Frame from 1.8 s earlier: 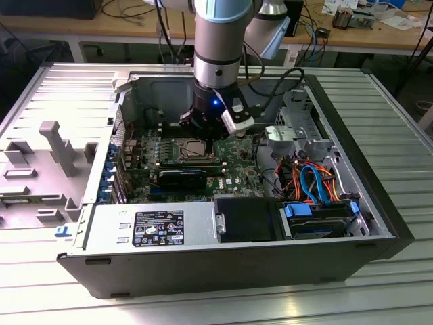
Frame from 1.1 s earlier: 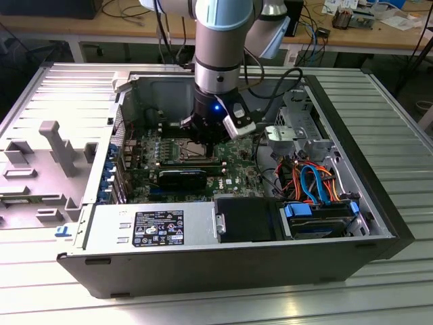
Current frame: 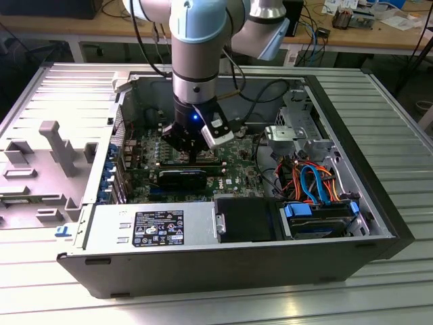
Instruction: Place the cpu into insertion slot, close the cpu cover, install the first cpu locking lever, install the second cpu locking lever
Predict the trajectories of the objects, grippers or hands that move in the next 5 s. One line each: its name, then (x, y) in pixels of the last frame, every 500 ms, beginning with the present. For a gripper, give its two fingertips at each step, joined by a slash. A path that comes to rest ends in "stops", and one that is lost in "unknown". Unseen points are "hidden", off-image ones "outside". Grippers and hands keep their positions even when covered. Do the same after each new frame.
gripper: (193, 161)/(193, 161) (188, 162)/(187, 162) (181, 162)/(181, 162) (179, 159)/(178, 159) (178, 159)/(178, 159) (178, 161)/(178, 161) stops

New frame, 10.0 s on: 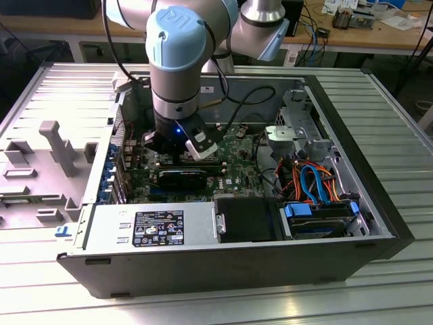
gripper: (176, 159)/(176, 159) (176, 160)/(176, 160) (176, 161)/(176, 161) (177, 160)/(176, 160) (176, 160)/(176, 160) (176, 159)/(176, 159) (182, 157)/(181, 157) (187, 153)/(187, 153) (191, 150)/(191, 150) (192, 151)/(192, 151) (193, 147)/(193, 147)

